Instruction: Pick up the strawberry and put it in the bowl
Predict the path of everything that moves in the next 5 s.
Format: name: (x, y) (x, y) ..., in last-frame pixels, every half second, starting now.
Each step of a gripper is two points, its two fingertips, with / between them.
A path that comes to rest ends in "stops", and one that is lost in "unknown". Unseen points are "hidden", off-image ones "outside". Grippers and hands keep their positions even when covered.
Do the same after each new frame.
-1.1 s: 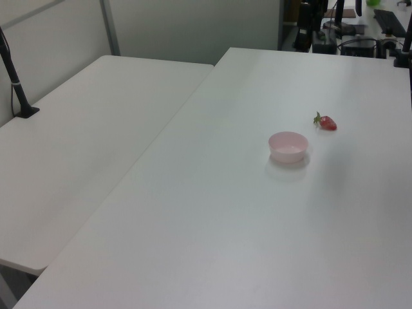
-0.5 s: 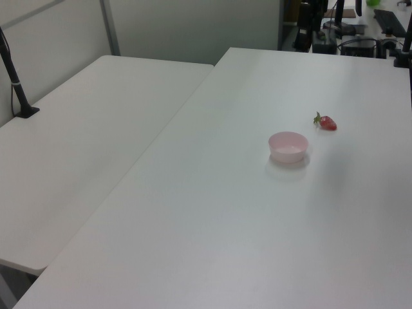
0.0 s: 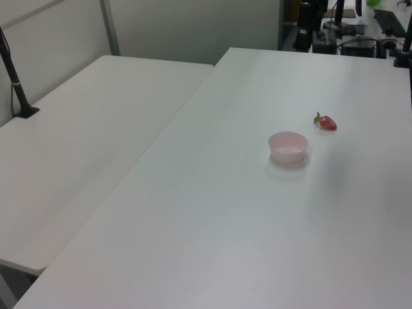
red strawberry: (326, 122) (326, 122) (326, 122) (326, 122) (326, 122) (326, 122) (326, 123) (324, 121) (314, 120) (296, 126) (283, 144)
gripper: (316, 32)/(304, 42) (316, 32)/(304, 42) (316, 32)/(304, 42) (329, 42)/(326, 55) (337, 78)/(334, 92) (337, 105)/(334, 119) (330, 118)/(326, 130) (325, 121)/(322, 127) (310, 109)/(307, 114) (297, 123)/(293, 128) (286, 134)/(280, 141)

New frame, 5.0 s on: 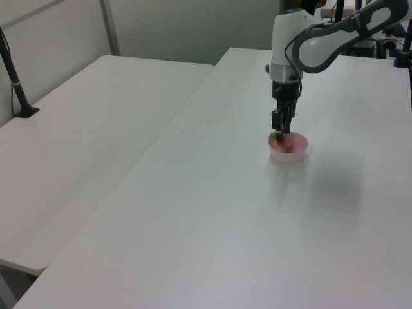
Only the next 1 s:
gripper: (286, 134)/(280, 141) (294, 98)/(282, 109) (314, 42)/(300, 52)

